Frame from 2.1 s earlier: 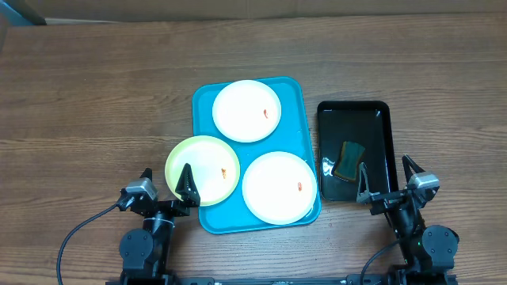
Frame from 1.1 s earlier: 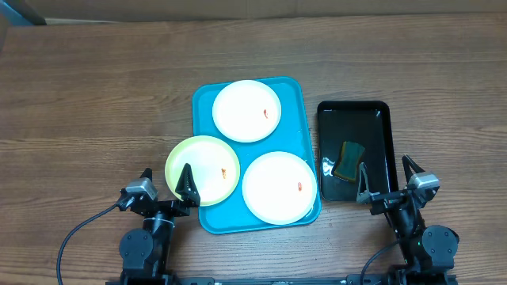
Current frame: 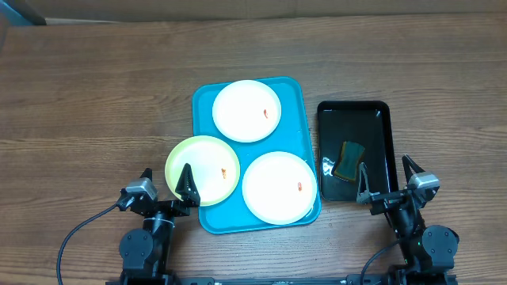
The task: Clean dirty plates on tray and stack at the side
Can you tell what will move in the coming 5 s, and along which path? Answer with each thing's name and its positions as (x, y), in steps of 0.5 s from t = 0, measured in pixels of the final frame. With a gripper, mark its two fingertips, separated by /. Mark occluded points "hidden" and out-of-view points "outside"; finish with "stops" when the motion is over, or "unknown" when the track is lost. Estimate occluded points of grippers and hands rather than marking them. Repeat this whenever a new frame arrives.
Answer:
robot's left gripper: (150, 170)/(186, 165) (150, 170)/(186, 165) (150, 170)/(186, 165) (150, 170)/(186, 165) (150, 170)/(186, 165) (150, 170)/(186, 165) (146, 170)/(182, 164) (143, 156)/(184, 156) (146, 142)/(190, 134) (191, 154)/(225, 152) (214, 168)/(239, 168)
robot's right gripper: (363, 164)/(403, 157) (363, 164)/(402, 157) (363, 164)/(402, 157) (363, 164)/(402, 157) (363, 164)/(402, 157) (363, 164)/(402, 157) (351, 171)/(388, 158) (361, 166)/(396, 150) (351, 113)/(384, 119) (333, 131)/(359, 141) (346, 149)/(359, 156)

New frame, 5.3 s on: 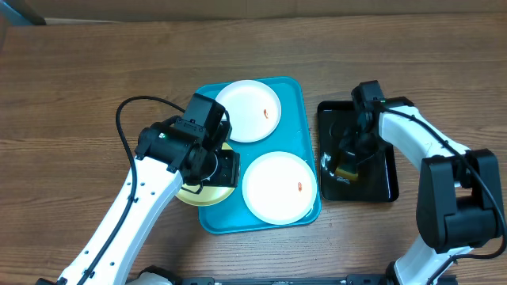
green and yellow sponge: (349, 162) (347, 159) (346, 156) (345, 154) (345, 154) (345, 154) (349, 164) (346, 164) (327, 171) (305, 177) (291, 177)
robot's left gripper: (212, 176)/(237, 176) (212, 173)/(241, 173) (211, 171)/(243, 171) (209, 171)/(247, 171) (217, 181)/(248, 181) (222, 179)/(250, 179) (232, 183)/(253, 185) (238, 191)/(247, 192) (242, 193)/(245, 193) (238, 188)/(246, 188) (238, 192)/(238, 192)
robot's right gripper: (350, 156)/(354, 158) (345, 148)/(366, 154) (351, 170)/(351, 170) (341, 150)/(362, 156) (347, 155)/(349, 156) (348, 156)/(348, 156) (352, 164)/(352, 164) (346, 169)/(346, 169) (333, 172)/(333, 172) (303, 181)/(303, 181) (293, 182)/(293, 182)

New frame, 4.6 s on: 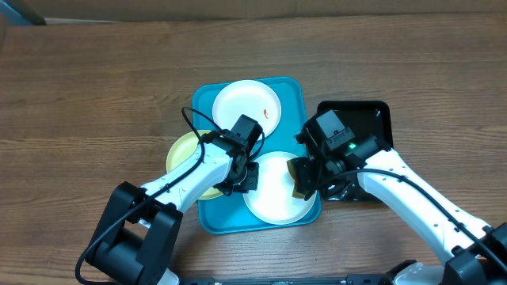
green and yellow sponge: (300, 177) (288, 177) (281, 179) (289, 179) (298, 181) (319, 168) (348, 149) (327, 158) (297, 184) (310, 177) (334, 161)
black water tray: (357, 151) (357, 151) (357, 151) (363, 151) (369, 150) stops
robot's left gripper: (240, 186)/(244, 187) (236, 194)/(236, 194) stops
robot's right gripper: (302, 182)/(302, 182) (292, 182)/(292, 182) (281, 183)/(281, 183) (283, 188)/(283, 188) (307, 183)/(308, 183) (319, 170)/(320, 170) (354, 147)/(355, 147) (325, 160)/(325, 160) (294, 188)/(294, 188) (310, 191)/(310, 191) (326, 169)/(326, 170)

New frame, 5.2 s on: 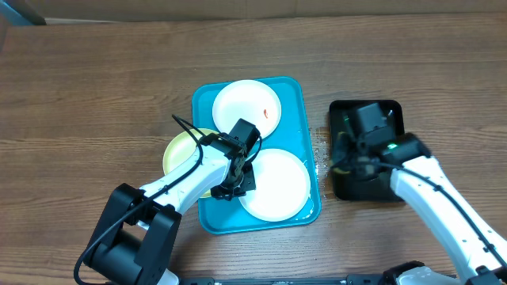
white plate: (274, 185) (273, 184) (274, 173) (303, 127) (356, 120) (364, 105) (358, 101) (361, 102) (361, 102) (357, 103) (341, 109)
green and yellow sponge: (343, 155) (360, 165) (364, 163) (364, 163) (364, 163) (364, 163) (364, 163) (364, 163) hidden hidden (364, 163)
robot's left gripper: (236, 192)/(236, 192) (235, 186)/(235, 186) (240, 167)/(240, 167) (266, 123)/(266, 123) (316, 111)/(316, 111) (335, 89)/(335, 89) (345, 81)/(345, 81) (349, 82)/(349, 83) (353, 82)/(353, 82) (353, 80)/(353, 80) (329, 90)/(329, 90)
robot's right gripper: (345, 157)/(346, 157) (358, 161)/(369, 166) (389, 133)/(414, 151) (421, 143)/(443, 166) (419, 146)/(442, 169) stops

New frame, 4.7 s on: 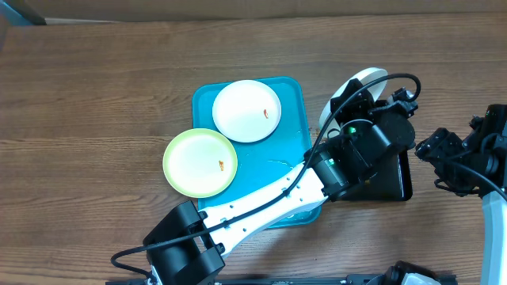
white plate: (354, 104) (332, 112) (201, 122) (140, 137) (132, 147) stops
robot's left gripper: (352, 82)/(352, 82) (305, 101)/(305, 101) (153, 116)/(153, 116) (93, 158)/(93, 158) (90, 160)/(113, 137) (156, 140)/(184, 134) (162, 157)/(188, 153) (148, 159)/(181, 152) (136, 168)/(169, 159) (135, 166)/(168, 156) (162, 164)/(171, 162)
robot's right gripper: (419, 147)/(442, 171) (418, 148)/(441, 171) (418, 148)/(442, 171) (418, 147)/(442, 171) (398, 142)/(424, 161) (369, 148)/(389, 160) (360, 161)/(364, 163) (362, 158)/(377, 165) (360, 177)/(361, 177) (362, 157)/(378, 164) (359, 164)/(378, 173)

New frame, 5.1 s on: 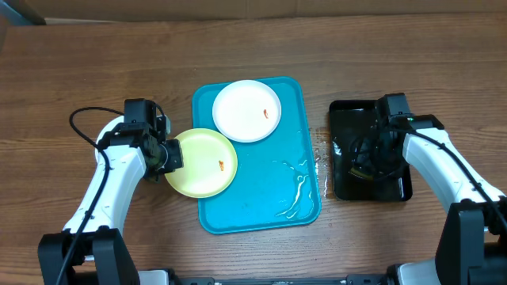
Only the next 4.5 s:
white plate: (246, 111) (246, 111) (246, 111) (247, 111) (247, 111) (247, 111) (247, 111) (250, 100) (261, 82) (261, 83)
light green plate: (200, 163) (200, 163) (200, 163) (215, 169) (227, 176) (234, 185) (236, 186) (241, 178) (246, 174) (246, 177)
green and yellow sponge: (364, 162) (364, 162) (364, 162) (364, 162) (364, 162) (364, 162) (363, 163) (365, 163) (351, 152) (283, 162)
robot's left gripper: (170, 163)/(171, 163) (165, 174)/(182, 171) (154, 161)/(175, 158) (173, 173)/(173, 173) (201, 173)/(201, 173) (191, 175)/(209, 171) (191, 164)/(216, 162) (203, 168)/(212, 169) (212, 172)/(212, 172) (211, 176)/(211, 176)
robot's right gripper: (359, 164)/(378, 172) (358, 164)/(376, 172) (358, 163)/(375, 171) (358, 163)/(375, 170) (357, 162)/(377, 171) (358, 154)/(371, 160) (363, 165)/(368, 167) (367, 172)/(367, 172) (355, 153)/(355, 153) (275, 162)/(275, 162)

